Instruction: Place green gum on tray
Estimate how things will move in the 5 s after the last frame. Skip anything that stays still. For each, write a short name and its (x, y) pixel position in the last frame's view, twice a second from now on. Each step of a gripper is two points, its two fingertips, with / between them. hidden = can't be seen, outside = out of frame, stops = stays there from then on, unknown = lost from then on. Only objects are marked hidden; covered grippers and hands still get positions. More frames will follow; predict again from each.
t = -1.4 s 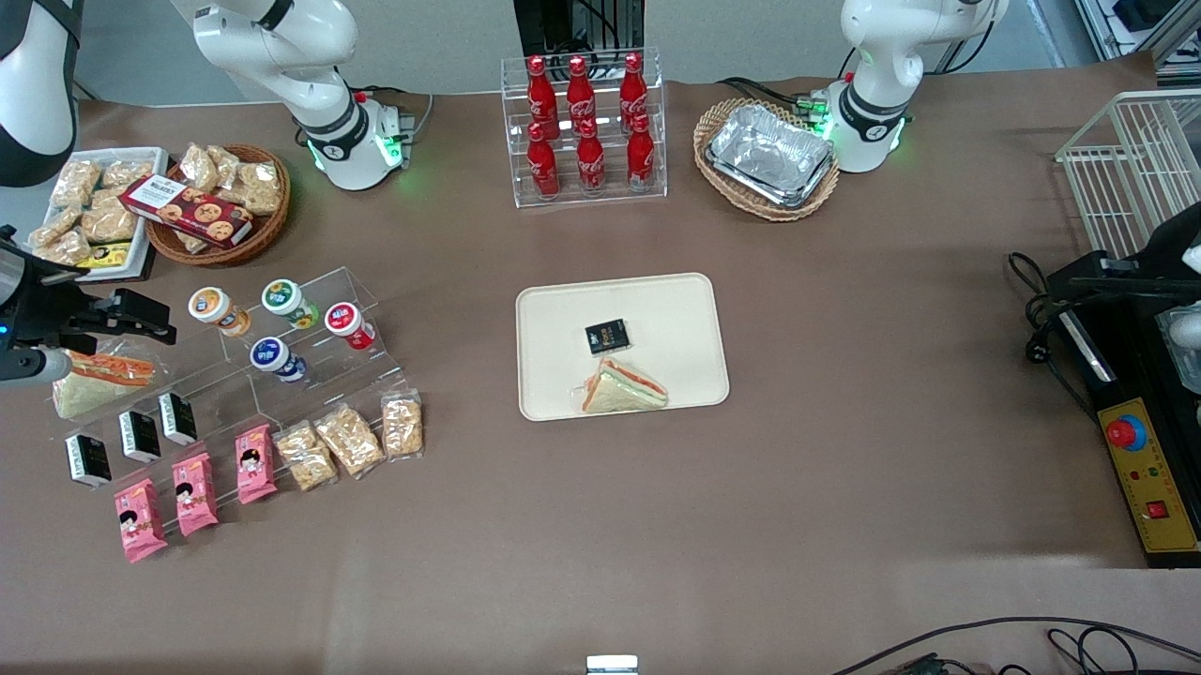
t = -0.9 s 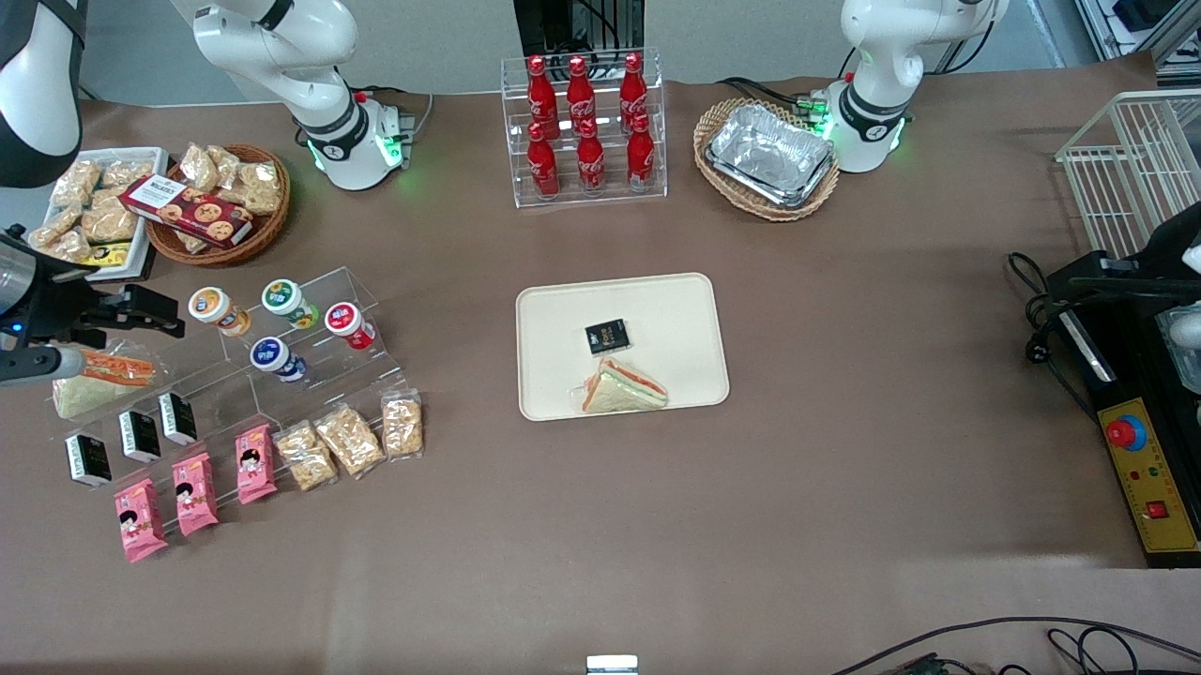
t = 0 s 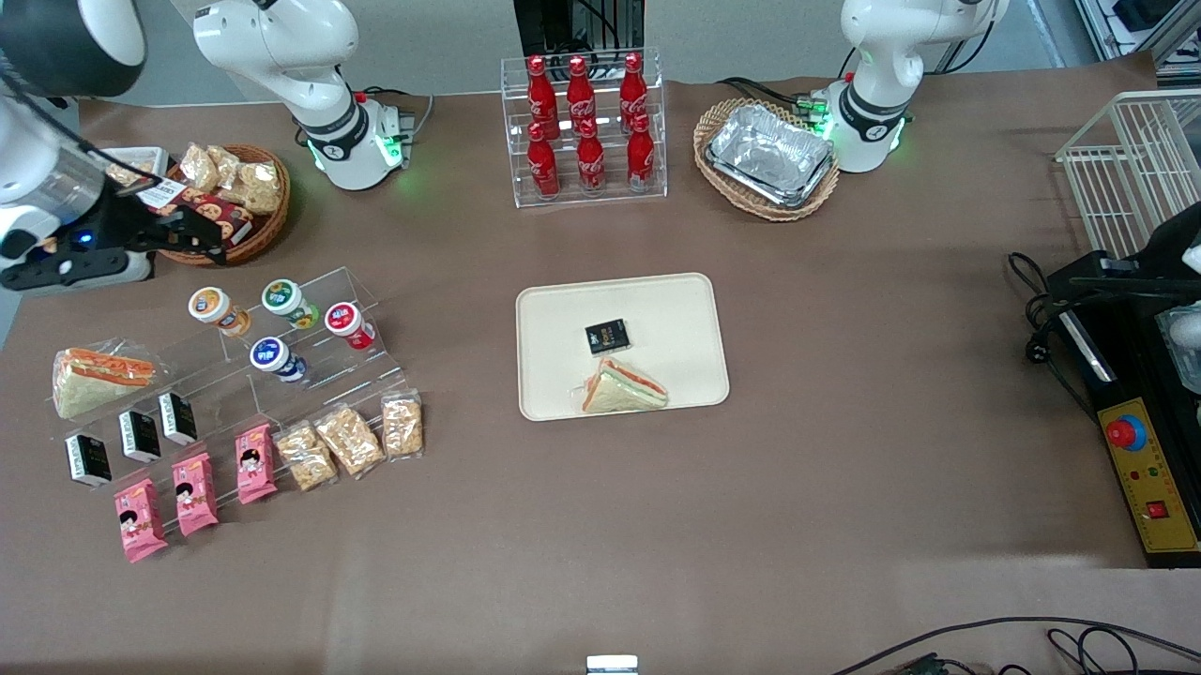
green gum bottle: (289, 302) (289, 302) (289, 302) (289, 302) (289, 302) (289, 302) (267, 285) (259, 266) (330, 258) (444, 279) (509, 302)
gripper: (157, 273)/(223, 260) (207, 281)/(266, 269) (233, 293)/(289, 281) (252, 306)/(306, 295) (260, 306)/(311, 296) (272, 306)/(305, 300) (258, 294)/(292, 288) (225, 261)/(262, 252) (303, 243)/(341, 240) (436, 270)/(470, 276) (519, 295)/(547, 306)

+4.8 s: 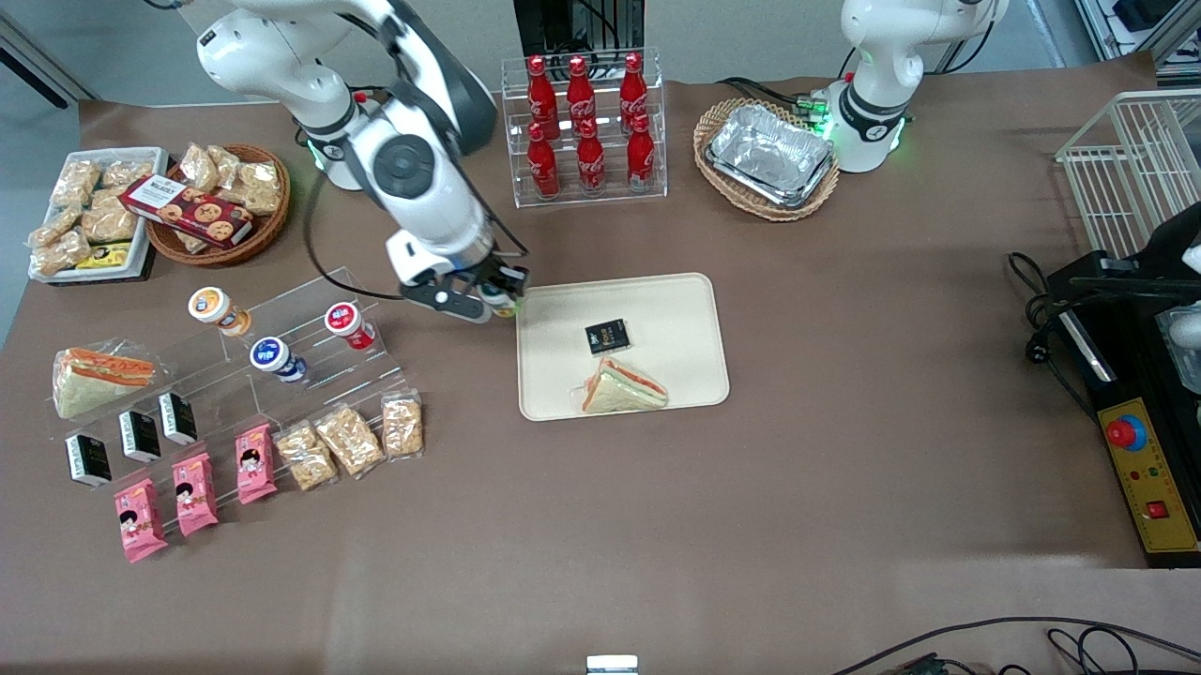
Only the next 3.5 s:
green gum bottle: (499, 298) (521, 307) (542, 315) (552, 319) stops
gripper: (487, 287)/(518, 295) (537, 308)/(563, 319) (539, 310)/(569, 323) (533, 309)/(573, 327) (529, 291)/(576, 310) (475, 256)/(539, 263) (249, 295)/(319, 287) (166, 311)/(232, 302)

